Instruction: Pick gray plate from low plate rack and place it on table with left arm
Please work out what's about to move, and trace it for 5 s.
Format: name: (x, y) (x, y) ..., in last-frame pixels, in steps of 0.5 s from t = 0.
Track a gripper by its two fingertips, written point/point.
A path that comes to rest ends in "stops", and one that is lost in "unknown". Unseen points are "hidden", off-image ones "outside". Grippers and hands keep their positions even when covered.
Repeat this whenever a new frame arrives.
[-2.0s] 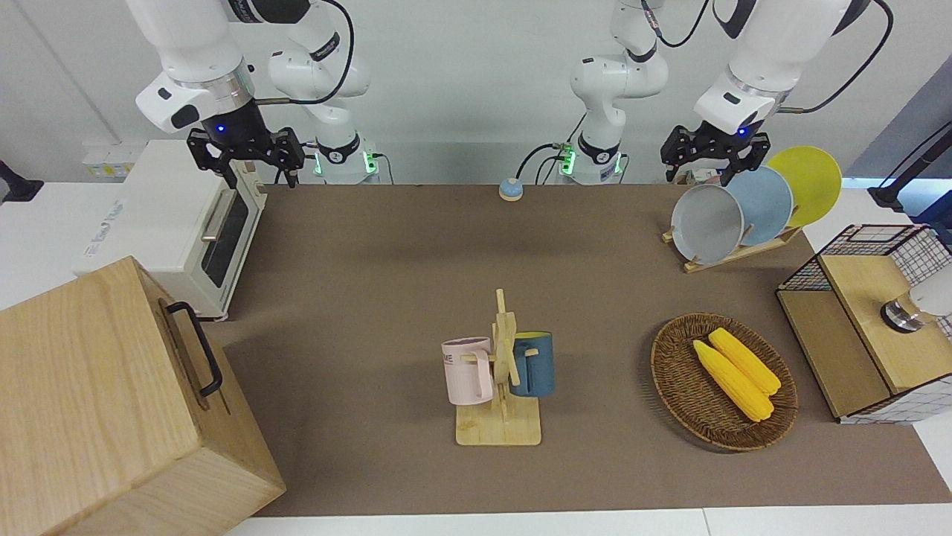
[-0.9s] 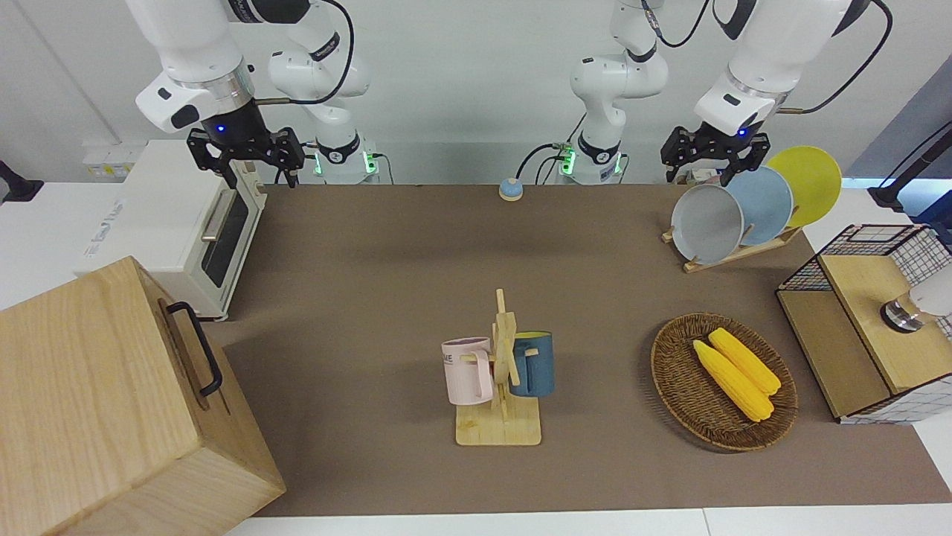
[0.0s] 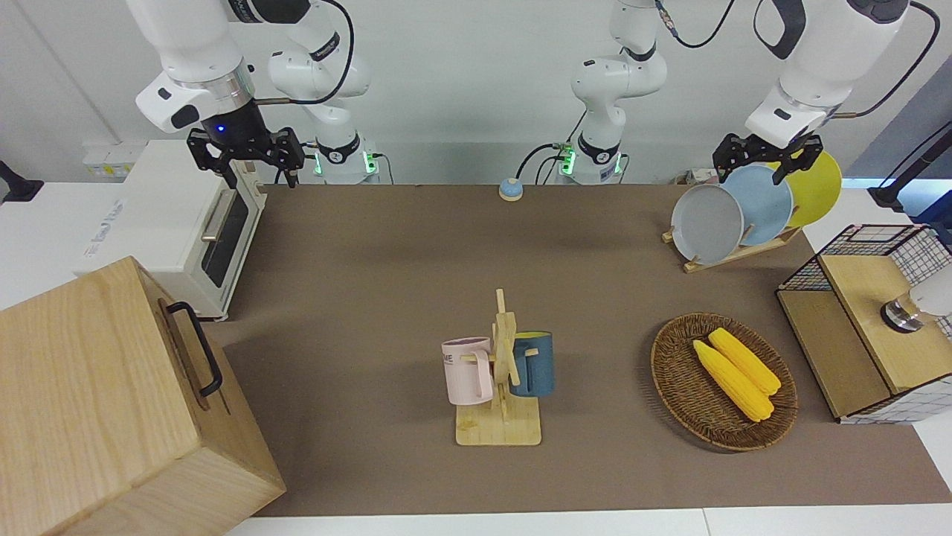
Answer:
gray plate: (707, 223) (707, 223) (707, 223) (707, 223) (706, 223) (706, 222) (711, 213) (716, 205) (713, 191) (697, 169) (652, 162)
robot's left gripper: (723, 180)/(773, 181) (710, 184)/(757, 184) (714, 191)/(758, 192) (708, 204)/(750, 205) (703, 211)/(744, 211) (712, 214)/(732, 214) (719, 213)/(724, 213) (725, 204)/(730, 204) (736, 174)/(740, 174) (716, 156)/(720, 155) (671, 151)/(675, 151)

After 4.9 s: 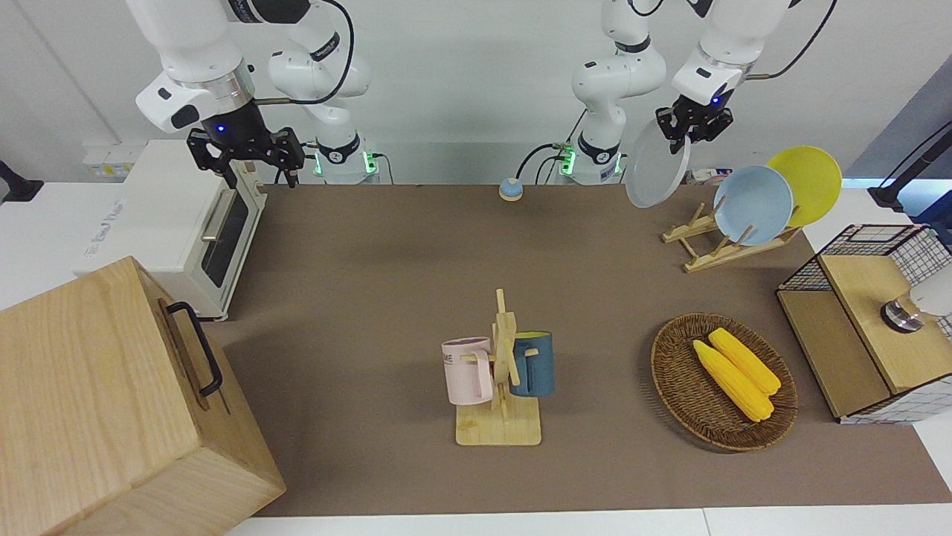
gray plate: (656, 162) (627, 164) (619, 180) (613, 198) (607, 216) (606, 225) (606, 231) (607, 238) stops
robot's left gripper: (676, 151)/(680, 151) (645, 157)/(649, 158) (634, 179)/(638, 180) (632, 194)/(635, 195) (627, 215)/(629, 217) (625, 226)/(627, 228) (625, 230)/(630, 234) (620, 228)/(647, 245) (628, 233)/(659, 250) (650, 232)/(686, 244) (676, 210)/(721, 215)

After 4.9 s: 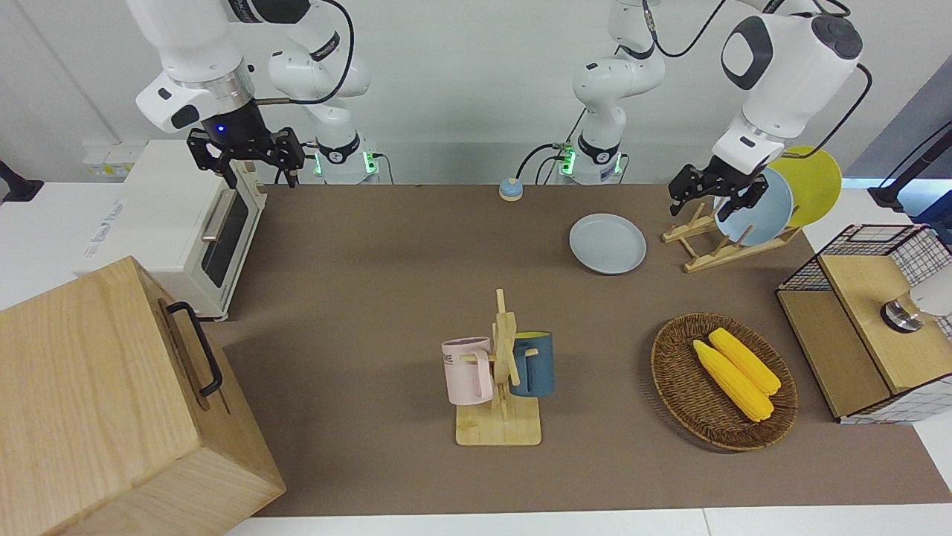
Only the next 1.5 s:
robot's left gripper: (674, 213)/(718, 219) (685, 188)/(733, 191) (686, 183)/(734, 185) (665, 183)/(713, 187)

